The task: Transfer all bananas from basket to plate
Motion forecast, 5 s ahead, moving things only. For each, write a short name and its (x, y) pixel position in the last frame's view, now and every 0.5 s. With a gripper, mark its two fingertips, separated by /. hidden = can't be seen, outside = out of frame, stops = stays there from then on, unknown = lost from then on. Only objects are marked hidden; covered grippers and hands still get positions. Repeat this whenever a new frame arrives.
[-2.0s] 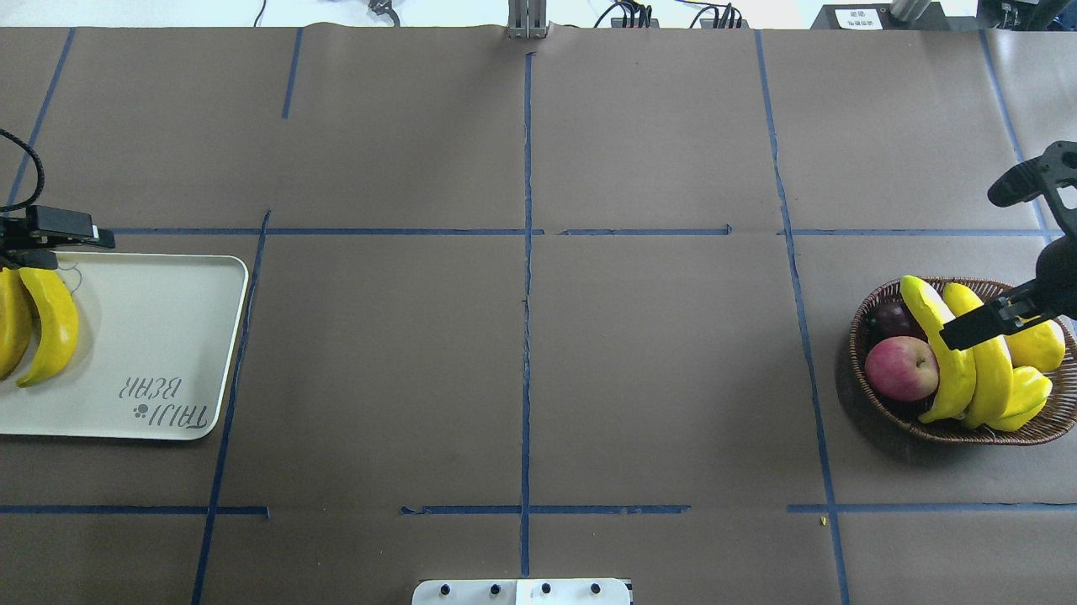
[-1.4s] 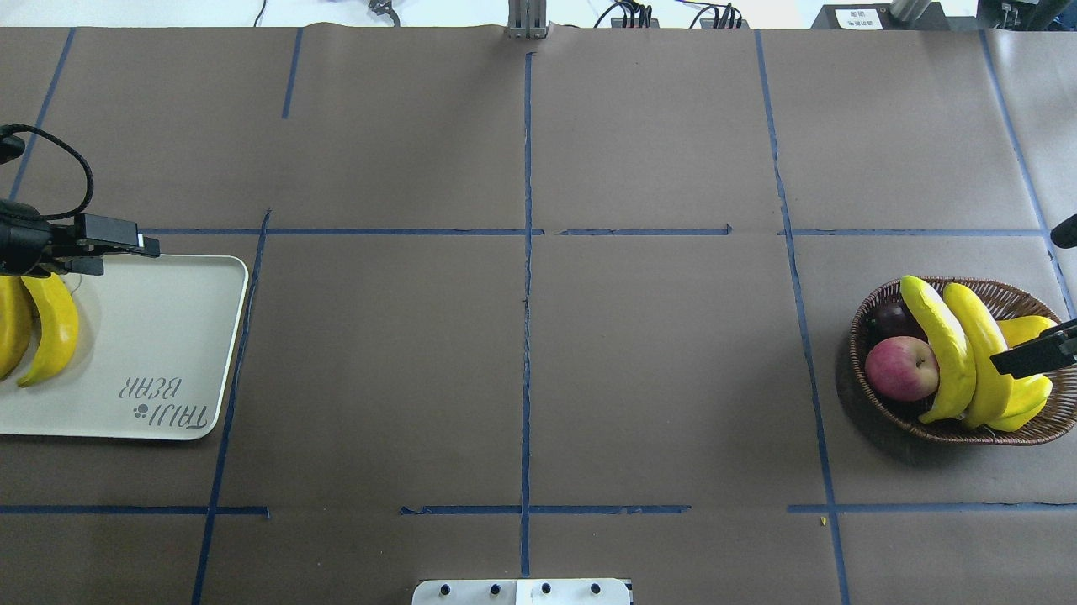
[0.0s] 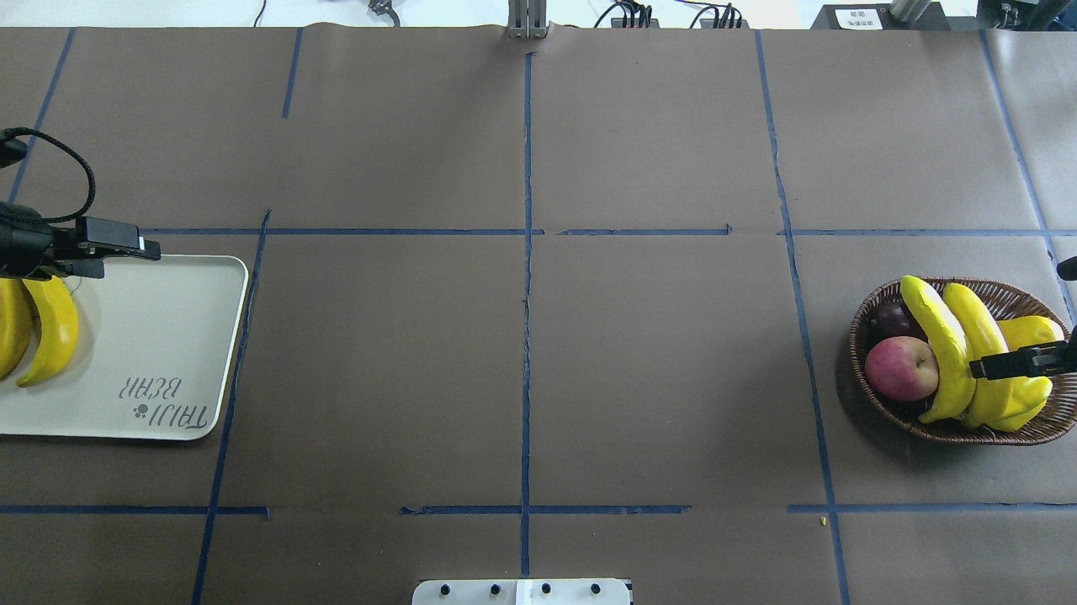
thick yellow banana: (984, 353) (985, 354) (986, 355) (987, 352) (985, 345) (960, 314) (866, 289) (737, 271) (629, 288) (542, 301) (520, 304)
robot's left gripper: (105, 270)/(158, 254) (104, 271)/(157, 255) (103, 271)/(156, 255) (102, 272)/(155, 256) (102, 272)/(155, 256) (109, 270)/(162, 252) (173, 251)/(222, 228) (299, 266)/(346, 233) (369, 268)/(418, 230) (434, 264)/(482, 221) (467, 272)/(516, 228)
robot's right gripper: (974, 369)/(1032, 360) (972, 381)/(1027, 371) (969, 384)/(1019, 374) (972, 382)/(1004, 375) (972, 375)/(997, 370) (958, 348)/(981, 342) (860, 303)/(880, 300) (718, 292)/(740, 293) (595, 314)/(618, 316) (516, 329)/(542, 330) (499, 331)/(525, 332)

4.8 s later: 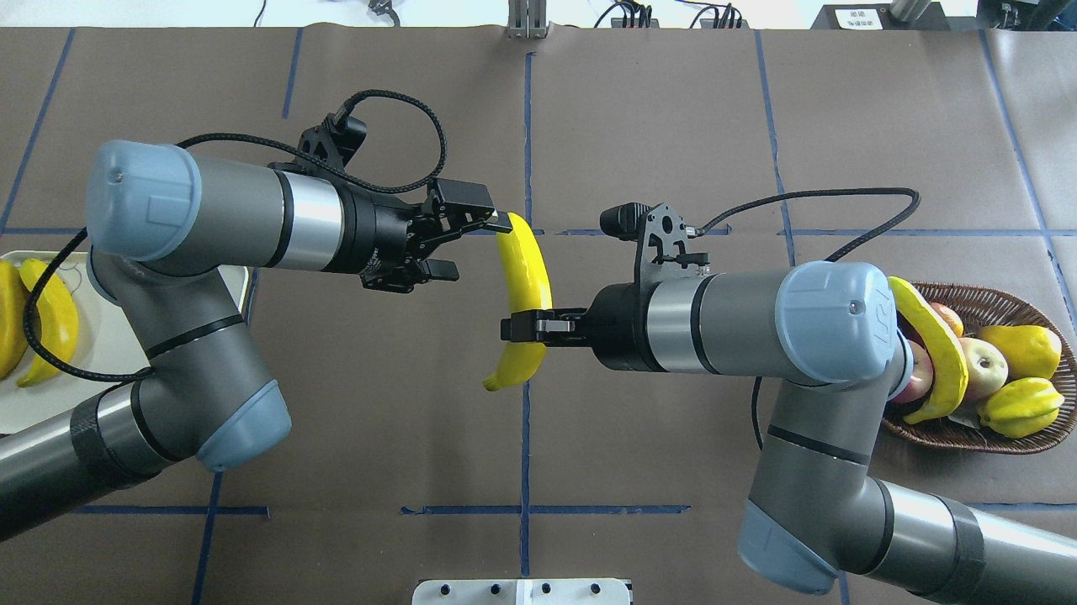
thick yellow banana: (523, 301) (514, 310) (512, 315) (510, 320) (510, 321) (509, 322) (505, 322) (502, 321) (469, 315) (386, 316) (254, 328)
robot's left gripper: (458, 270)/(507, 226) (475, 276)/(524, 230) (488, 278)/(527, 242) (496, 286)/(536, 251) (506, 292)/(539, 264) (515, 287)/(534, 271) (514, 287)/(532, 270) (505, 287)/(523, 270) (470, 282)/(488, 265) (371, 282)/(390, 265) (242, 294)/(261, 276)
robot's right gripper: (504, 330)/(530, 330) (494, 336)/(520, 337) (488, 337)/(514, 338) (487, 337)/(514, 339) (488, 338)/(514, 339) (489, 338)/(515, 339) (480, 337)/(535, 339) (486, 327)/(549, 331) (563, 287)/(626, 298) (668, 273)/(726, 285) (772, 304)/(829, 307)

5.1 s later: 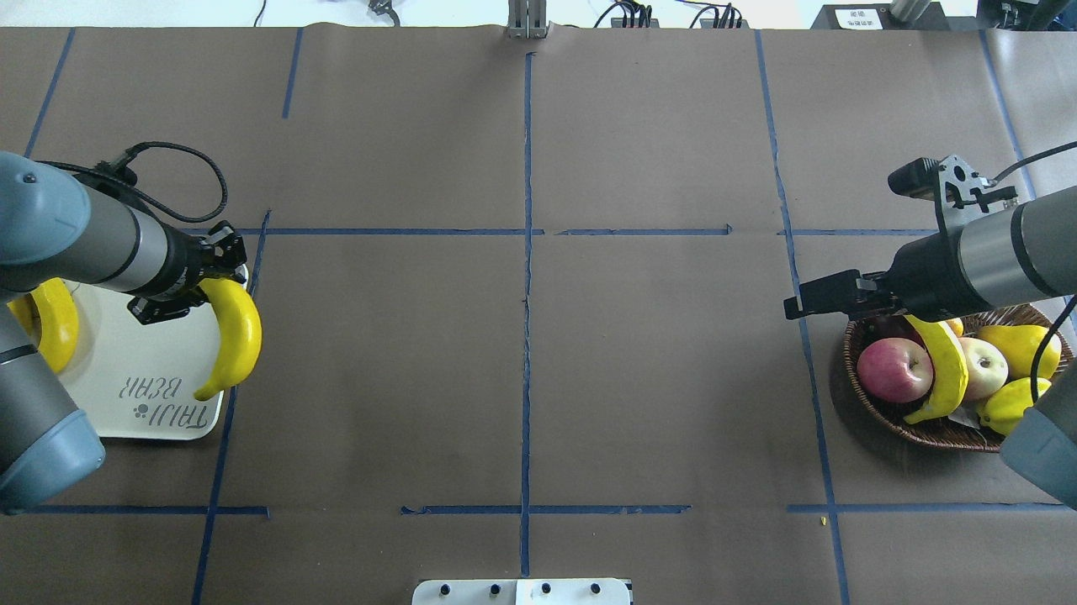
thick yellow banana: (234, 329) (144, 310) (109, 304) (98, 311) stops
robot's left gripper: (224, 296)/(244, 278) (124, 271)/(146, 255) (95, 270)/(116, 255) (81, 286)/(100, 271) (77, 294)/(97, 278) (40, 285)/(89, 239) (60, 247)/(107, 197) (98, 252)/(146, 204) stops
robot's right gripper: (785, 309)/(842, 310) (862, 308)/(924, 296) (901, 306)/(964, 286) (903, 306)/(966, 285) (902, 306)/(965, 285) (902, 306)/(965, 285) (914, 312)/(977, 291) (925, 323)/(986, 305) (900, 333)/(955, 319) (906, 352)/(953, 334) (934, 354)/(975, 331)

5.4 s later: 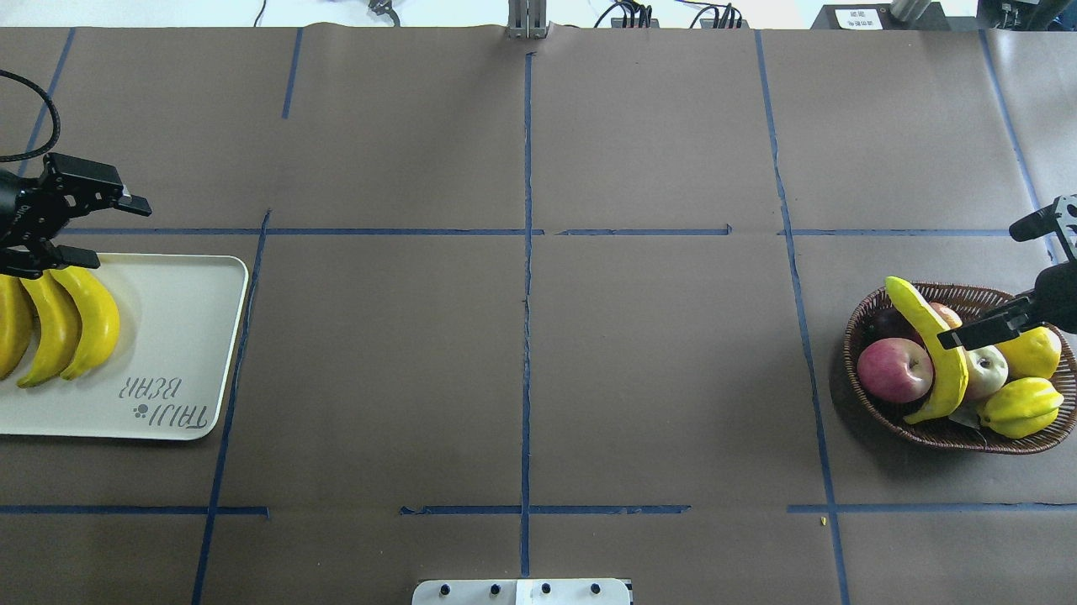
slender yellow banana: (937, 350) (937, 350) (937, 350) (937, 350) (941, 347) (952, 338) (964, 329) (873, 299) (758, 269) (656, 285) (554, 302)
robot's left gripper: (99, 258)/(148, 211) (100, 258)/(148, 211) (100, 258)/(148, 211) (99, 258)/(148, 211) (99, 259)/(147, 212) (99, 259)/(147, 212) (119, 266)/(167, 221) (167, 256)/(211, 216) (295, 258)/(340, 219) (393, 265)/(440, 224) (443, 259)/(489, 216)
robot's right gripper: (939, 339)/(978, 319) (914, 318)/(952, 304) (908, 329)/(945, 315) (914, 346)/(949, 332) (912, 348)/(935, 339) (914, 347)/(934, 338) (943, 329)/(963, 321) (886, 278)/(907, 275) (740, 258)/(763, 258) (606, 267)/(635, 268) (529, 297)/(560, 297)

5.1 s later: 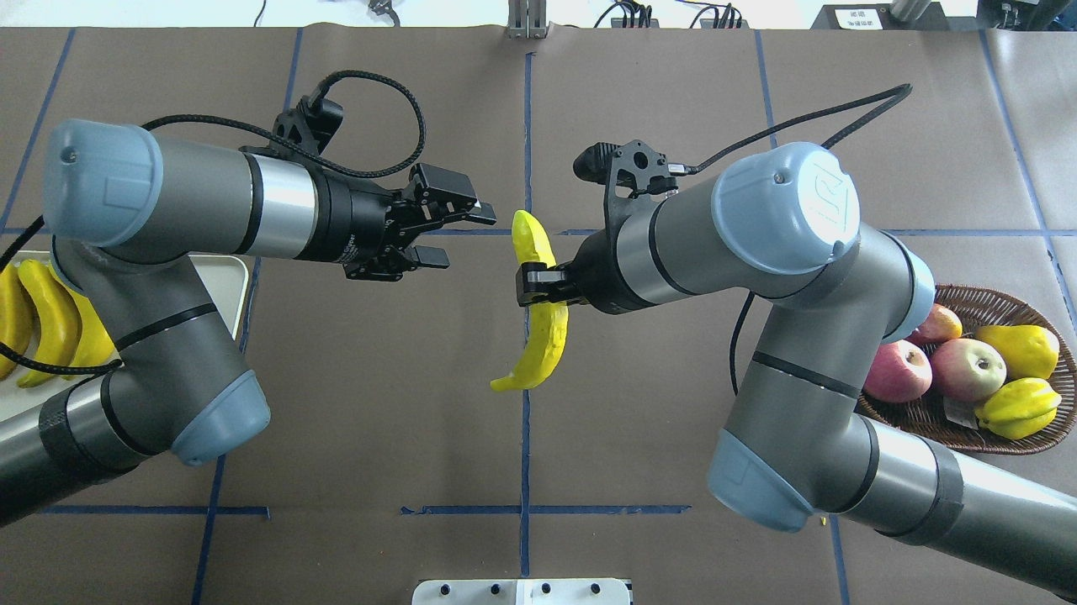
slender yellow banana: (538, 304) (513, 311) (500, 320) (493, 326) (493, 327) (493, 329) (492, 332) (476, 316) (414, 303) (303, 315) (175, 332)
robot's left gripper: (447, 259)/(491, 217) (465, 265)/(506, 229) (475, 281)/(517, 246) (482, 287)/(521, 255) (490, 286)/(521, 260) (494, 282)/(513, 266) (491, 282)/(510, 266) (476, 270)/(495, 255) (407, 261)/(426, 245) (284, 269)/(304, 254) (162, 286)/(185, 273)
robot's right gripper: (523, 298)/(555, 299) (496, 304)/(530, 305) (479, 313)/(513, 313) (475, 314)/(509, 314) (475, 316)/(509, 315) (474, 316)/(508, 315) (458, 315)/(530, 313) (503, 308)/(576, 309) (626, 276)/(693, 285) (744, 279)/(806, 279) (866, 289)/(925, 268)

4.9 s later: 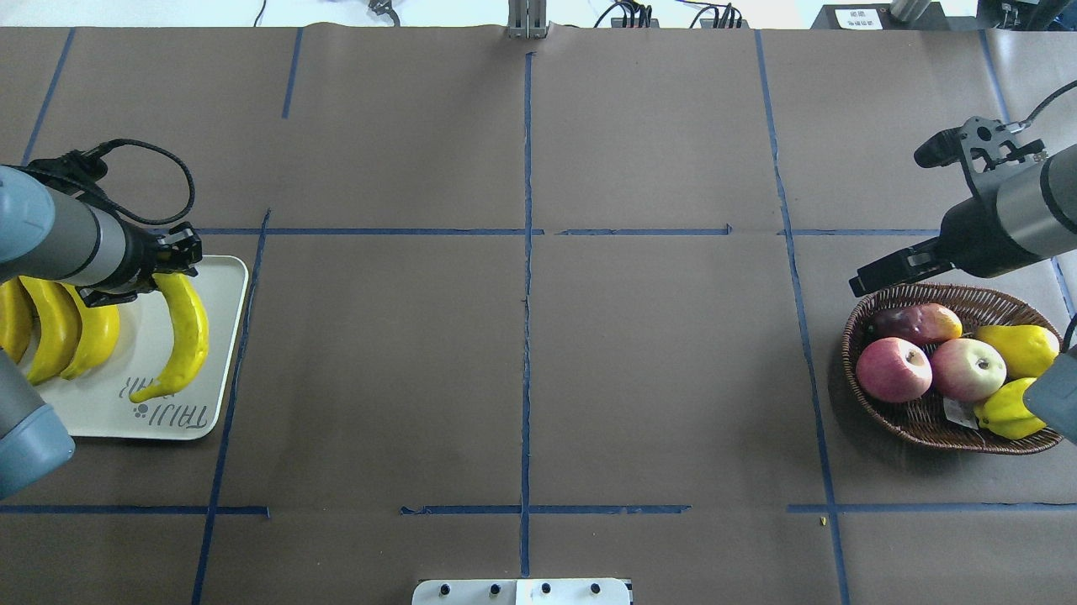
slender yellow banana: (180, 333) (140, 328) (129, 300) (123, 280) stops
robot's left gripper: (173, 284)/(196, 270) (125, 286)/(147, 274) (96, 264)/(116, 251) (64, 264)/(116, 231) outside/(49, 218) outside outside outside outside stops
robot's right gripper: (852, 289)/(912, 271) (948, 288)/(1002, 253) (968, 289)/(1021, 252) (968, 289)/(1021, 253) (978, 290)/(1032, 255) (1050, 288)/outside outside outside outside stops

